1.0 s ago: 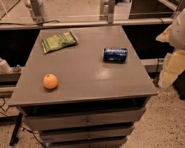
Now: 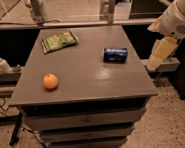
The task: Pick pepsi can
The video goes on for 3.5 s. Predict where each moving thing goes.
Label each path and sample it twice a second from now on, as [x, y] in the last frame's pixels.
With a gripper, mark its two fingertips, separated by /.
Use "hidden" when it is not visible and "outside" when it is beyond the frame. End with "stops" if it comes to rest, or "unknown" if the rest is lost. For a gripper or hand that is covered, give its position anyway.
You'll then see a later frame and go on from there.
blue pepsi can: [115, 54] [115, 54] [115, 54] [115, 54] [115, 54] [113, 54] [111, 51] [110, 47]
robot gripper: [151, 69]/[148, 29] [139, 66]/[138, 32] [129, 67]/[130, 37] [125, 64]/[127, 38] [119, 62]/[122, 42] [116, 60]/[118, 49] [115, 57]/[117, 45] [114, 54]/[117, 41]

